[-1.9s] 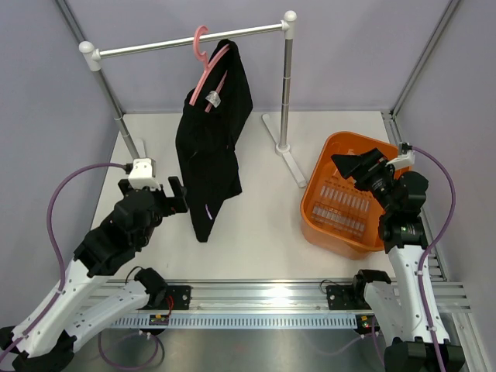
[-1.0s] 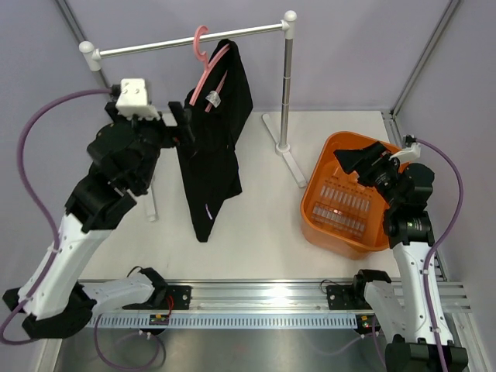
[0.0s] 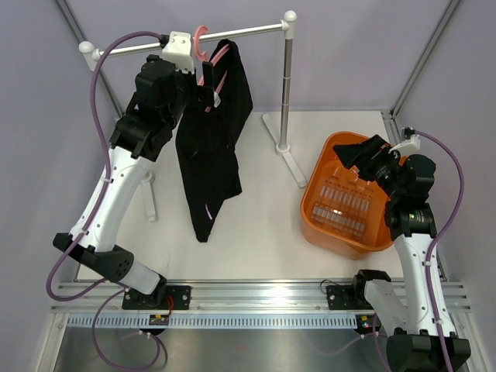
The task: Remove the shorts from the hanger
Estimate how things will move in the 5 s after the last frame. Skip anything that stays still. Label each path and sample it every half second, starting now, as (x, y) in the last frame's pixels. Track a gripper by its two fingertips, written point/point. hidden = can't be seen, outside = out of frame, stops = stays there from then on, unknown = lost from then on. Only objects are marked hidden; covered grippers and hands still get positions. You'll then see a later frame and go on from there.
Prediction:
black shorts: (212, 139) (212, 139) (214, 140) (209, 137) (208, 160) (210, 192) (213, 198) (215, 202) (216, 207) (215, 223) (234, 206)
pink plastic hanger: (207, 85) (207, 85) (208, 85) (208, 83) (217, 116) (220, 160) (223, 168) (226, 171) (229, 165) (227, 151) (213, 133)
robot's left gripper: (177, 78)/(211, 82) (193, 72)/(221, 77) (208, 73)/(209, 73) (210, 70)/(210, 70) (208, 84)/(209, 84) (227, 145)/(227, 145) (232, 159)/(232, 159) (232, 159)/(233, 159) (234, 163)/(234, 164) (219, 151)/(219, 151) (215, 116)/(216, 116)
robot's right gripper: (336, 146)/(352, 156) (335, 147)/(352, 156) (334, 147)/(351, 156) (335, 142)/(352, 151) (331, 140)/(348, 148) (287, 148)/(308, 147) (267, 150)/(290, 148) (278, 143)/(279, 143) (290, 128)/(290, 128) (281, 137)/(281, 137) (249, 161)/(249, 161)

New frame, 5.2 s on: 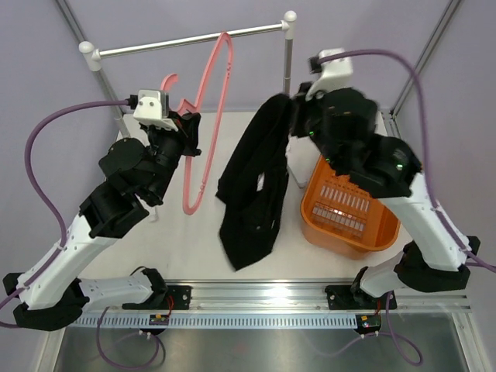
black shorts: (253, 183) (391, 126) (365, 163) (341, 185) (344, 199) stops
pink plastic hanger: (201, 122) (181, 150) (188, 158) (190, 146) (187, 115) (186, 95) (185, 92) (179, 93) stops
robot's left gripper: (197, 114)/(198, 114) (176, 139)/(177, 139) (183, 146)/(183, 146) (183, 128)/(184, 128) (180, 93)/(181, 93) (183, 75)/(183, 75) (180, 73)/(181, 72) (177, 82)/(180, 82) (167, 77)/(175, 76) (148, 80)/(177, 74) (192, 135)/(222, 144)
robot's right gripper: (290, 102)/(290, 102) (454, 52)/(454, 52) (382, 76)/(382, 76) (357, 166)/(364, 168) (340, 179)/(364, 187) (342, 169)/(367, 177) (338, 168)/(363, 174) (335, 169)/(359, 175) (332, 171)/(356, 177) (331, 171)/(356, 177) (328, 168)/(354, 173)

